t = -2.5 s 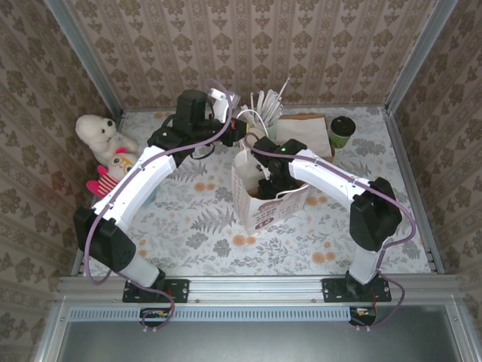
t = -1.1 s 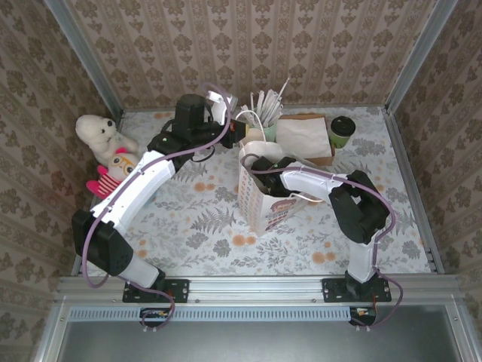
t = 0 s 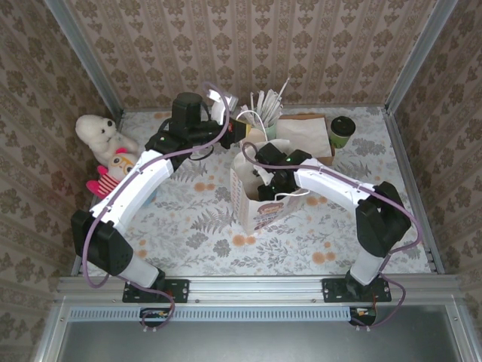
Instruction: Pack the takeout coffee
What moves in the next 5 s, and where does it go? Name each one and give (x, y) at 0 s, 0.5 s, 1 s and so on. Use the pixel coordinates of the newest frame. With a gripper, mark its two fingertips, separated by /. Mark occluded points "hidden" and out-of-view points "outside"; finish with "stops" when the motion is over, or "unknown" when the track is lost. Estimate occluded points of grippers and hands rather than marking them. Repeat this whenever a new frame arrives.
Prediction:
white printed paper bag: (266, 189) (264, 189) (262, 188) (264, 191) (265, 191) (264, 189) (261, 187) (255, 181) (250, 177) (253, 179) (257, 180)
robot's left gripper: (249, 127)/(249, 127) (249, 127)/(250, 128) (250, 128)/(250, 128) (250, 128)/(250, 128) (249, 129)/(249, 129) (253, 130)/(253, 130) (255, 132)/(255, 132) (245, 123)/(252, 131) (195, 112)/(219, 114) (175, 129)/(200, 120) (181, 163)/(207, 153)
robot's right gripper: (266, 203)/(272, 200) (270, 212)/(272, 210) (269, 215)/(273, 213) (250, 194)/(265, 184) (248, 164)/(265, 145) (271, 142)/(284, 124) (268, 149)/(272, 139) (269, 155)/(270, 154) (274, 163)/(275, 163) (279, 169)/(284, 167) (279, 169)/(286, 168)

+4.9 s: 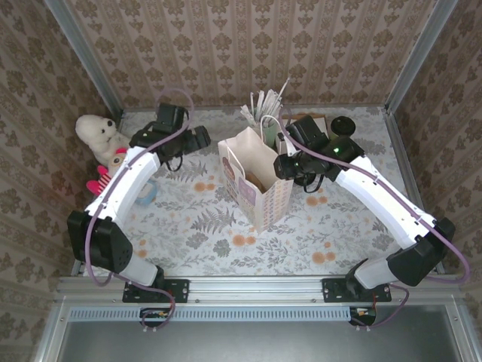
green coffee cup with black lid: (341, 132) (341, 132) (341, 132) hidden (341, 132) (341, 132) (341, 132) (341, 134) (344, 139) (338, 172) (314, 200)
robot's left gripper: (177, 150)/(203, 139) (199, 188)/(224, 178) (196, 177)/(220, 165) (190, 176)/(213, 162) (186, 199)/(209, 186) (195, 212)/(219, 200) (200, 213)/(225, 204) (201, 213)/(225, 204) (201, 212)/(225, 204) (197, 205)/(222, 196) (192, 195)/(216, 185)
robot's right gripper: (279, 169)/(287, 167) (276, 167)/(283, 167) (271, 166)/(286, 164) (281, 156)/(308, 148) (330, 127)/(357, 134) (341, 118)/(364, 130) (334, 121)/(356, 131) (330, 125)/(352, 134) (333, 128)/(353, 135) (332, 162)/(352, 171) (305, 196)/(326, 201)

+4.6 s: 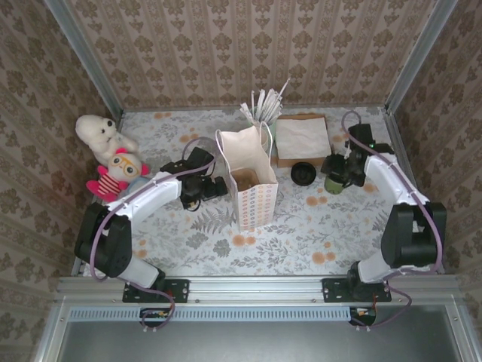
green coffee cup with black lid: (336, 179) (308, 205) (306, 206) (306, 206) (306, 206) (306, 206) (306, 206) (307, 206) (308, 206) (314, 203) (318, 192)
robot's left gripper: (196, 201)/(220, 193) (191, 194)/(216, 184) (189, 190)/(213, 179) (190, 192)/(213, 181) (190, 194)/(214, 183) (190, 195)/(214, 183) (191, 195)/(214, 184) (191, 195)/(214, 184) (188, 195)/(211, 183) (177, 185)/(200, 171) (165, 161)/(191, 150)
robot's right gripper: (327, 171)/(347, 179) (300, 198)/(321, 203) (293, 201)/(316, 204) (294, 199)/(321, 201) (295, 199)/(324, 200) (294, 202)/(323, 204) (292, 203)/(320, 205) (294, 204)/(320, 205) (296, 204)/(320, 204) (301, 202)/(325, 200) (308, 190)/(334, 188)

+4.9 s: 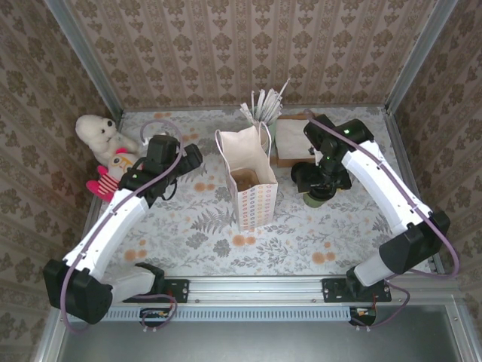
green coffee cup with black lid: (319, 194) (318, 183) (313, 176) (309, 171) (270, 176) (255, 168) (246, 167) (242, 171) (260, 160) (252, 167) (250, 171)
robot's left gripper: (168, 165)/(193, 153) (172, 146)/(199, 139) (176, 135)/(203, 130) (191, 129)/(219, 128) (200, 130)/(226, 129) (208, 133)/(220, 134) (213, 138)/(213, 138) (213, 140)/(214, 140) (224, 145)/(225, 145) stops
robot's right gripper: (306, 191)/(332, 189) (306, 183)/(334, 181) (304, 176)/(332, 176) (302, 174)/(330, 172) (266, 181)/(293, 174) (247, 169)/(274, 161) (234, 170)/(261, 162) (231, 174)/(258, 166) (251, 162)/(277, 155) (243, 170)/(268, 161) (237, 175)/(263, 166)

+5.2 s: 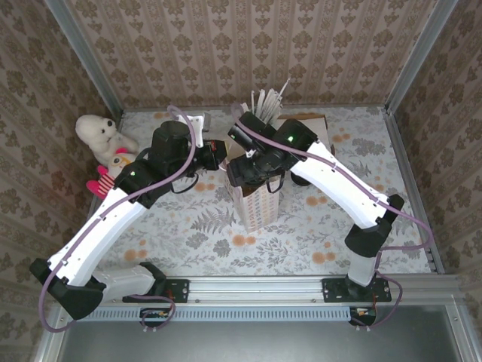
white printed paper bag: (253, 181) (253, 182) (253, 182) (254, 182) (254, 183) (251, 186) (249, 186) stops
green coffee cup with black lid: (249, 172) (251, 170) (252, 169) (253, 169) (254, 171) (257, 179) (254, 177) (249, 178) (246, 179) (245, 180) (253, 177)
robot's left gripper: (226, 146)/(226, 146) (221, 151)/(221, 151) (217, 154)/(217, 154) (217, 155)/(217, 155) (226, 156)/(234, 159) (178, 138)/(206, 138) (202, 136)/(227, 138) (219, 141)/(226, 143) (222, 144)/(222, 144) stops
robot's right gripper: (237, 177)/(263, 170) (240, 175)/(266, 168) (245, 170)/(271, 164) (241, 171)/(267, 165) (244, 176)/(269, 166) (250, 184)/(271, 168) (243, 182)/(264, 168) (236, 182)/(260, 169) (233, 185)/(257, 173) (232, 188)/(256, 174) (243, 179)/(267, 170)

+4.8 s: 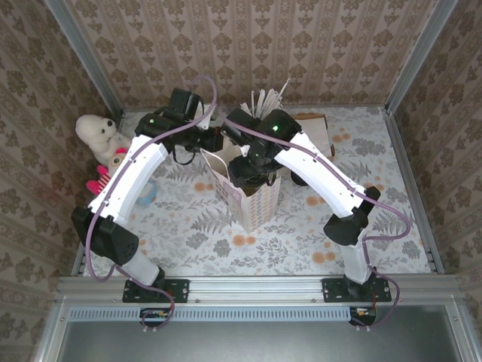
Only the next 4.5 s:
green coffee cup with black lid: (251, 177) (254, 178) (254, 179) (253, 179) (255, 181) (254, 186) (255, 186) (256, 187) stops
robot's right gripper: (240, 180)/(264, 169) (246, 177)/(270, 169) (243, 184)/(265, 172) (241, 185)/(262, 172) (245, 187)/(266, 175) (249, 195)/(270, 183) (248, 195)/(269, 183) (249, 196)/(270, 184) (253, 202)/(274, 189) (253, 203)/(274, 191)

